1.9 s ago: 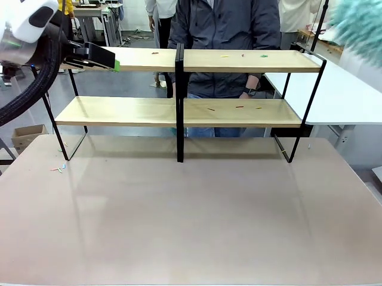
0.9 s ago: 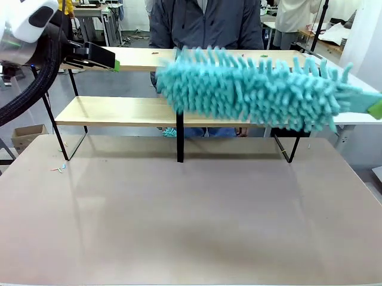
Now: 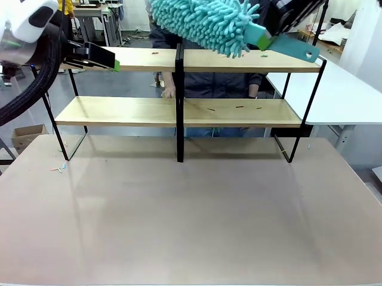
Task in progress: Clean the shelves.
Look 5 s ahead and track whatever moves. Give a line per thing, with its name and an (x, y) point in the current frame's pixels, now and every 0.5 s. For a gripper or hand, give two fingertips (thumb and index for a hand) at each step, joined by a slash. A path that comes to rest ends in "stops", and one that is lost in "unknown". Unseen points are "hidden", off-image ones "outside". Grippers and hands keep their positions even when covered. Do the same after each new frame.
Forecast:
turquoise duster with flat handle: (223, 29) (197, 30) (178, 35) (166, 43) (147, 47) (131, 39) (125, 38) (121, 37) (114, 38) (116, 39) (118, 25)
turquoise fluffy duster: (200, 126) (207, 96) (208, 81) (213, 87) (241, 89) (264, 94) (281, 96) (281, 96) (275, 89) (254, 80) (205, 119)
small red scrap: (155, 53) (155, 53) (155, 53) (155, 53) hidden hidden hidden hidden hidden hidden (109, 198)
thin red scrap: (239, 107) (239, 107) (239, 107) (243, 108) (251, 111) hidden hidden (295, 157) stops
thin pale yellow scrap: (258, 108) (258, 108) (258, 108) (258, 108) (258, 108) hidden hidden (294, 161) stops
hand on the left: (174, 95)/(169, 99) (179, 70)/(175, 74) (188, 54)/(184, 59) (208, 53)/(204, 58) (232, 53)/(228, 59) (247, 57)/(244, 63) (254, 58)/(251, 64) (248, 56)/(244, 62) (235, 53)/(230, 60) (211, 54)/(205, 60) (189, 94)/(184, 101)
hand on the right: (245, 122)/(246, 129) (252, 118)/(254, 125) (256, 116)/(258, 123) (257, 116)/(259, 123) (258, 110)/(261, 118) (261, 87)/(259, 96) (268, 78)/(263, 87) (261, 77)/(262, 85) outside outside (254, 117)/(256, 125)
robot's right gripper: (263, 46)/(259, 47) (228, 39)/(223, 41) (200, 43)/(195, 44) (184, 51)/(179, 53) (162, 53)/(157, 54) (148, 41)/(144, 41) (148, 47)/(144, 48) (151, 46)/(147, 46) (145, 47)/(142, 48) (153, 43)/(151, 44) (158, 35)/(157, 35)

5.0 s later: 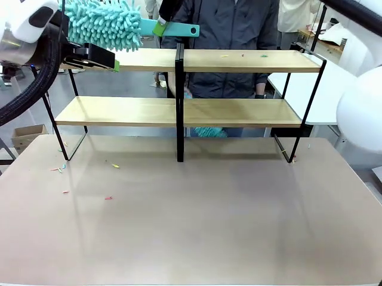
turquoise duster with flat handle: (118, 25) (120, 15) (128, 6) hidden hidden hidden (209, 32) (222, 35) (267, 49) hidden hidden
turquoise fluffy duster: (205, 119) (180, 122) (174, 124) (183, 123) (209, 86) hidden hidden (227, 42) hidden (283, 44) (282, 27)
hand on the left: (189, 94)/(184, 101) (172, 110)/(168, 116) (171, 123)/(168, 129) (176, 107)/(172, 112) (187, 59)/(182, 65) (198, 38)/(193, 44) (209, 26)/(204, 31) (231, 20)/(226, 26) (265, 16)/(261, 24) (278, 20)/(271, 30) (258, 16)/(254, 25)
hand on the right: (254, 117)/(256, 125) (243, 124)/(245, 130) (244, 129)/(248, 135) (244, 125)/(244, 131) (249, 116)/(250, 123) (252, 114)/(254, 122) (254, 114)/(256, 122) (255, 114)/(257, 122) (256, 115)/(259, 122) stops
robot's right gripper: (158, 35)/(157, 35) (170, 17)/(168, 16) outside outside outside outside (314, 4)/outside (306, 3)/outside outside outside outside

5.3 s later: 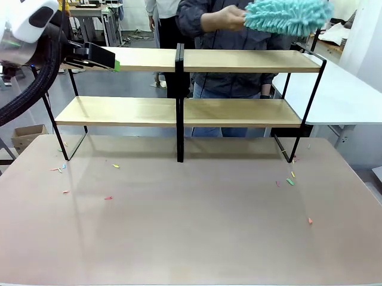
turquoise duster with flat handle: hidden hidden hidden hidden (337, 169) (294, 181) (281, 172) (281, 208) (284, 218) stops
turquoise fluffy duster: (282, 16) (239, 57) hidden hidden hidden (178, 126) (189, 127) (188, 127) (191, 127) stops
hand on the left: (247, 14)/(244, 22) (183, 52)/(178, 58) (180, 78)/(176, 84) (177, 104)/(173, 110) (174, 130)/(171, 136) (175, 122)/(172, 128) (187, 122)/(184, 128) (188, 121)/(184, 127) stops
hand on the right: (258, 115)/(261, 122) (253, 116)/(255, 123) (250, 120)/(251, 127) (246, 123)/(248, 130) (243, 127)/(245, 133) (239, 123)/(237, 130) (246, 123)/(244, 130) (249, 124)/(246, 130) stops
robot's left gripper: (117, 67)/(84, 63) (117, 67)/(84, 63) (117, 67)/(84, 63) (130, 78)/(99, 74) (85, 114)/(74, 125) (39, 149)/(51, 167) (32, 147)/(45, 166) stops
robot's right gripper: outside outside outside outside outside (363, 207)/(366, 209) (346, 183)/(348, 185) (354, 169)/(363, 177) outside outside outside

